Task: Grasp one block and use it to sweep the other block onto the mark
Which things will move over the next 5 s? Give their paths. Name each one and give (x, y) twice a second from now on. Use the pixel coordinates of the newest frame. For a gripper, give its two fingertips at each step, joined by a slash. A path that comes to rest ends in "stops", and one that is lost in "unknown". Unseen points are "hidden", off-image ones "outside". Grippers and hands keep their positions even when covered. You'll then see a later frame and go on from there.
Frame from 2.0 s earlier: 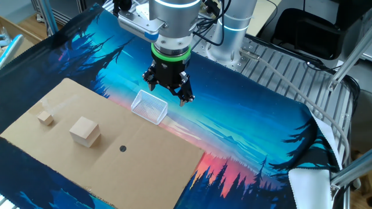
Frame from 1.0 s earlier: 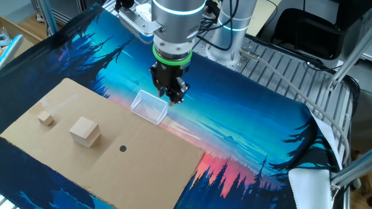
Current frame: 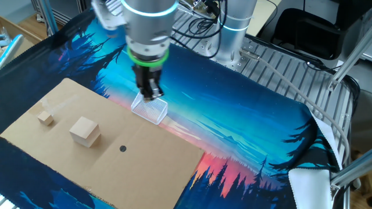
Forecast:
gripper: (143, 99)/(143, 99) (128, 100)/(126, 95) (117, 101)/(117, 101) (118, 102)/(118, 102) (116, 104)/(116, 104) (110, 104)/(110, 104) stops

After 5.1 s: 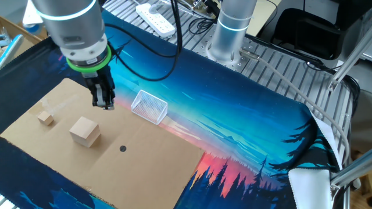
gripper: (111, 105)/(111, 105) (111, 108)/(111, 102) (107, 110)/(108, 104) (82, 115)/(84, 109) (47, 115)/(54, 105) (37, 116)/(45, 105) (31, 122)/(44, 108) (29, 127)/(42, 112) (30, 125)/(43, 110) (33, 124)/(46, 109) (38, 123)/(51, 109)

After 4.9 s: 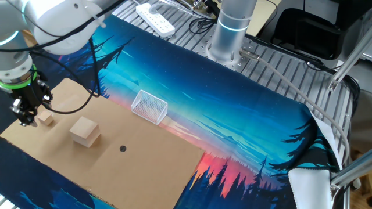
small wooden block: (45, 118) (45, 118) (45, 118) (45, 118) (45, 118) (46, 118) (46, 119) (45, 119) (48, 119) (55, 118) (65, 117)
gripper: (37, 125)/(49, 110) (39, 124)/(51, 110) (41, 124)/(53, 110) (42, 125)/(52, 113) (42, 125)/(50, 116) (43, 126)/(50, 116) (44, 124)/(49, 118) (44, 124)/(49, 117) (49, 122)/(54, 116) (60, 122)/(64, 116) (68, 119)/(73, 113)

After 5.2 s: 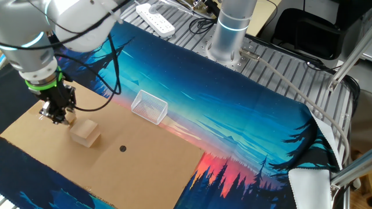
small wooden block: (69, 117) (75, 120) (78, 122) (83, 125) (89, 129) (95, 132) (100, 134) (102, 135) (103, 135) (106, 135) (107, 135)
large wooden block: (85, 132) (86, 132) (88, 134) (93, 137) (100, 140) (105, 143) (110, 145) (113, 147) (114, 147) (116, 148) (117, 149)
gripper: (70, 123)/(75, 117) (77, 126)/(82, 120) (79, 129)/(84, 123) (83, 133)/(88, 127) (89, 135)/(95, 129) (96, 138)/(101, 132) (99, 139)/(104, 133) (100, 140)/(106, 134) (101, 140)/(107, 134) (104, 140)/(109, 134) (105, 140)/(110, 133)

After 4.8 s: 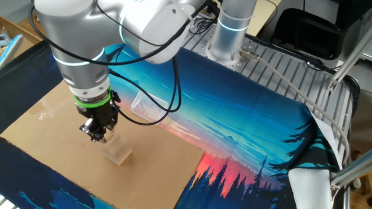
small wooden block: (108, 135) (107, 136) (101, 139) (87, 146) (85, 149) (88, 149) (87, 150) (87, 150) (85, 150) (87, 150) (95, 158)
gripper: (105, 139)/(111, 133) (105, 140)/(110, 133) (96, 142)/(102, 135) (83, 150)/(89, 143) (83, 154)/(89, 146) (85, 153)/(91, 146) (85, 154)/(90, 146) (86, 154)/(89, 145) (87, 154)/(88, 146) (89, 154)/(86, 147) (95, 161)/(90, 155)

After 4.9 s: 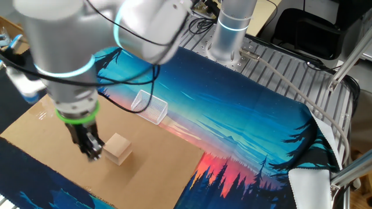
small wooden block: (94, 154) (100, 170) (100, 174) (102, 173) (104, 172) (107, 168) (111, 164) (113, 161) (114, 159) (116, 158) (117, 157)
large wooden block: (117, 149) (117, 149) (117, 149) (117, 149) (117, 149) (117, 149) (118, 149) (119, 148) (121, 146) stops
gripper: (94, 159)/(89, 153) (99, 176)/(93, 170) (99, 178)/(93, 172) (104, 175)/(98, 169) (107, 172)/(101, 166) (109, 169)/(103, 163) (112, 167)/(106, 161) (114, 163)/(109, 157) (115, 161)/(110, 155) (116, 161)/(111, 155) (119, 159)/(114, 154)

